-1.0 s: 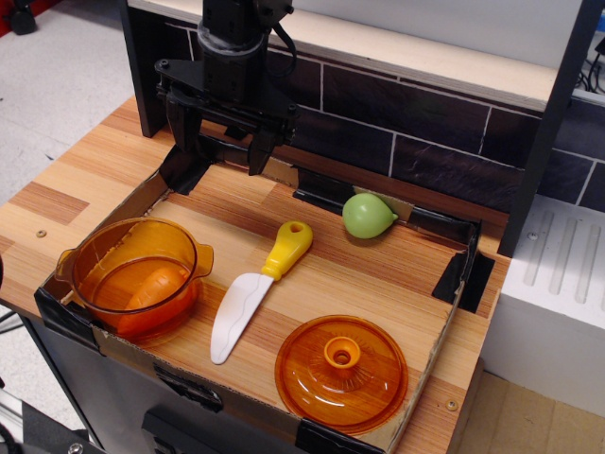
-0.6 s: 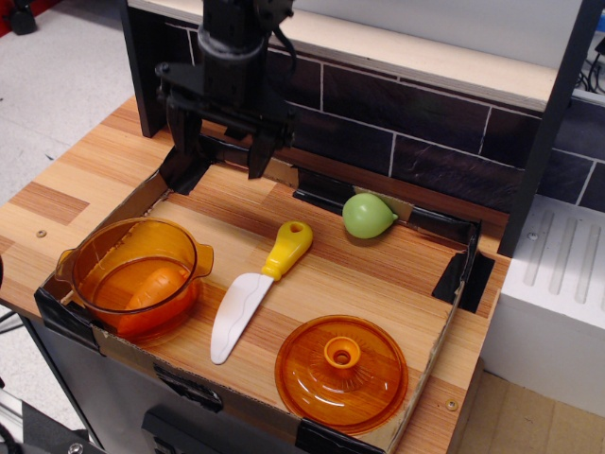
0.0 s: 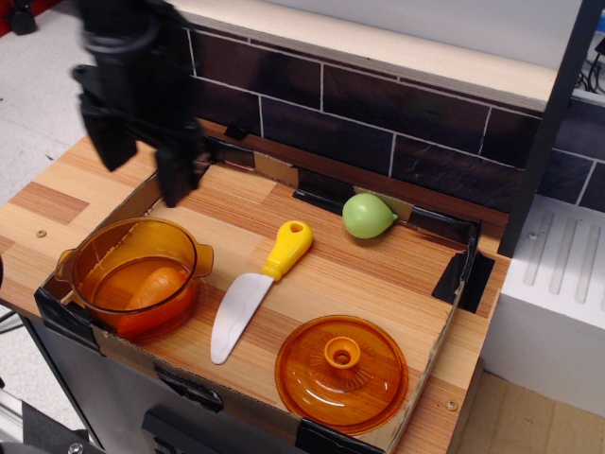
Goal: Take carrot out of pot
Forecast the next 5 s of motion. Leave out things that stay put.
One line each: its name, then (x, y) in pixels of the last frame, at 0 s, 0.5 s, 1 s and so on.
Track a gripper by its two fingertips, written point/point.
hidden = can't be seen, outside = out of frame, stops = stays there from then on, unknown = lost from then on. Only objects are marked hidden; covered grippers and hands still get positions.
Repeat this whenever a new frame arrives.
orange toy carrot: (150, 297) (150, 297) (149, 297) (141, 297) (132, 297) (124, 283) (114, 203) (245, 191) (338, 230) (370, 250) (383, 268)
black robot gripper: (114, 168)/(173, 205) (90, 221)/(137, 272) (102, 246)/(148, 292) (108, 265)/(154, 307) (111, 273)/(155, 309) (108, 269)/(151, 304) (95, 191)/(144, 225) (214, 192)/(272, 216) (308, 222)/(361, 253) (341, 243)/(392, 273) (353, 259)/(405, 290)

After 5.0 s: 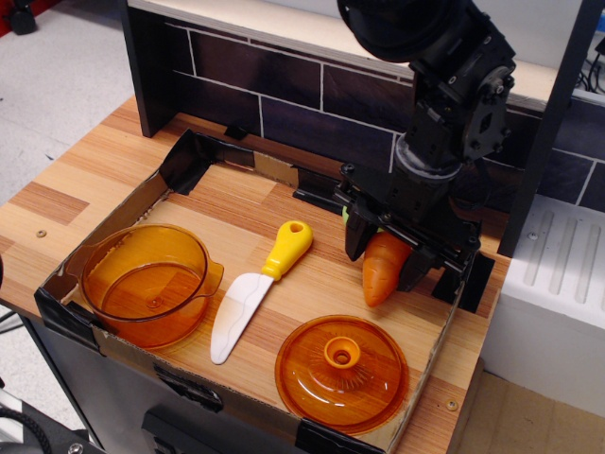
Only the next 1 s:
black robot gripper: (353, 259)/(405, 290) (346, 267)/(414, 306) (349, 230)/(427, 265)

